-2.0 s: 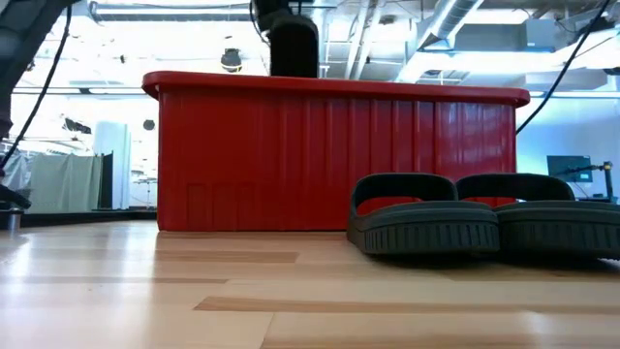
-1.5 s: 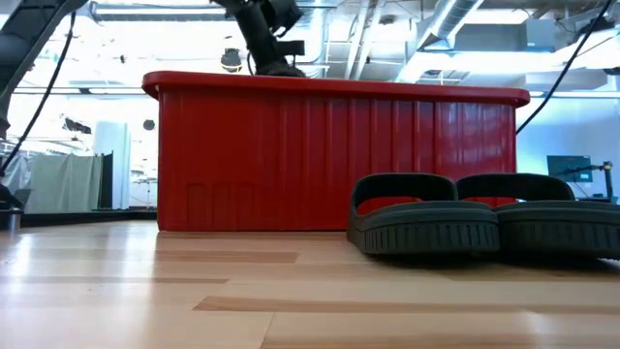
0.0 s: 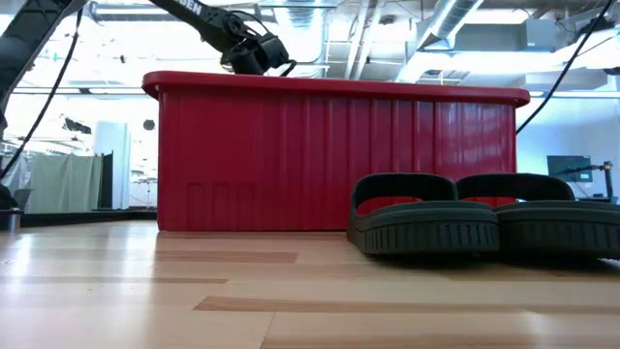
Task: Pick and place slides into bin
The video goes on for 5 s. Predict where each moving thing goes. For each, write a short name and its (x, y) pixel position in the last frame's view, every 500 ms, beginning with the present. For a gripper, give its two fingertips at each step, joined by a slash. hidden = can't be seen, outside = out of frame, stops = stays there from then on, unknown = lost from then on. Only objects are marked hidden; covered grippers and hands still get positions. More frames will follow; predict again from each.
robot's left gripper: (276, 140)/(276, 140) (273, 148)/(273, 148) (275, 151)/(275, 151) (276, 151)/(276, 152) (275, 153)/(275, 154) (275, 153)/(275, 155) (276, 154)/(275, 155) (275, 154)/(274, 156) (277, 154)/(275, 156) stops

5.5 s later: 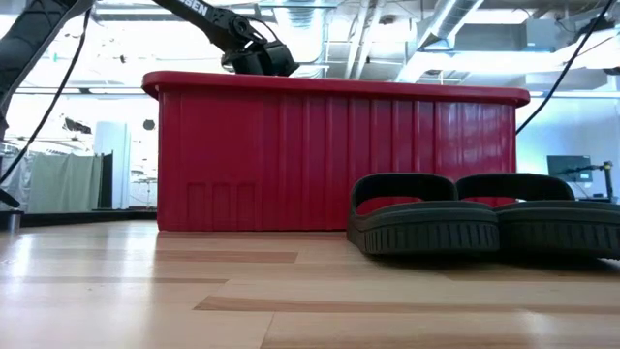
robot's left gripper: (279, 148)/(278, 151) (279, 146)/(278, 149) (282, 145)/(280, 148) (281, 137)/(280, 140) (276, 79)/(276, 81) outside outside (364, 3)/outside (404, 97)/(413, 101) (393, 152)/(402, 164) (399, 166)/(405, 178)

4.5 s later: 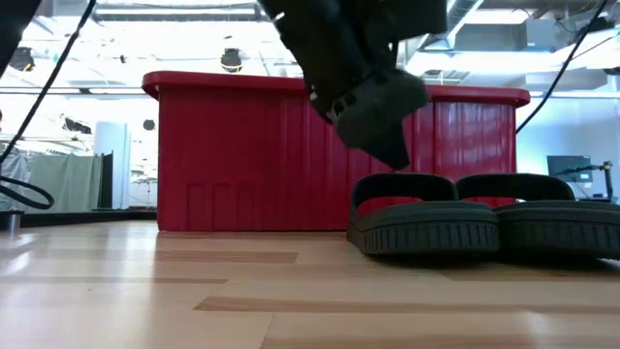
black slide sandal: (422, 216) (419, 216) (416, 215) (416, 216) (402, 212) (395, 133) (389, 33) (387, 6) (361, 34) (334, 96) hidden
black slide sandal: (544, 218) (544, 218) (544, 218) (544, 218) (544, 218) (560, 217) stops
robot's left gripper: (393, 152)/(402, 164) (399, 166)/(405, 178) (396, 171)/(401, 183) (396, 185)/(399, 199) (392, 188)/(394, 193) (398, 142)/(398, 142) (390, 25)/(390, 25) outside (349, 25)/(349, 25) (319, 89)/(319, 89) (319, 133)/(319, 133)

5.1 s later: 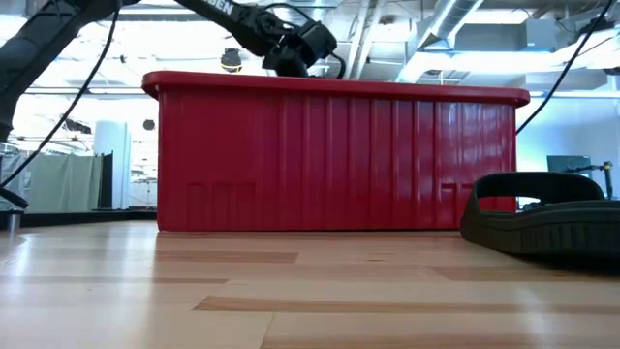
robot's left gripper: (318, 135)/(318, 135) (313, 137)/(313, 137) (315, 145)/(315, 145) (315, 149)/(316, 149) (316, 149)/(317, 150) (314, 150)/(317, 153) (315, 152)/(318, 155) (314, 156)/(317, 158) (314, 156)/(321, 160) (319, 157)/(325, 160) (319, 159)/(326, 161)

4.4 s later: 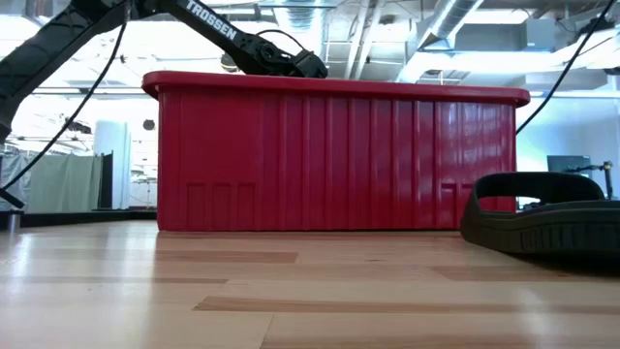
robot's left gripper: (319, 157)/(325, 160) (319, 158)/(326, 160) (322, 155)/(329, 157) (319, 155)/(328, 158) (320, 153)/(330, 157) (322, 151)/(331, 155) (320, 145)/(329, 151) (322, 135)/(331, 142) (327, 129)/(336, 136) (327, 67)/(337, 73) outside

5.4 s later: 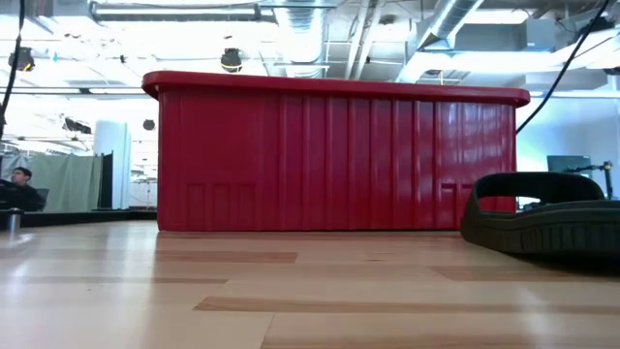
black slide sandal: (560, 217) (560, 217) (560, 217) (560, 217) (560, 217) (560, 217) (560, 217) (560, 217) (560, 217) (560, 217) (562, 202)
robot's left gripper: outside outside (197, 16)/(189, 5) (148, 83)/(144, 88) (154, 124)/(156, 135) (163, 126)/(168, 139) (166, 125)/(172, 139) (166, 85)/(170, 92) (152, 10)/(154, 1) (144, 4)/outside (139, 1)/outside
robot's right gripper: outside outside/(534, 8) (555, 121)/(533, 120) (530, 173)/(514, 159) (524, 171)/(511, 157) (524, 171)/(511, 158) (524, 171)/(512, 157) (547, 175)/(532, 161) (539, 189)/(526, 171) (519, 207)/(510, 188) (510, 198)/(510, 197)

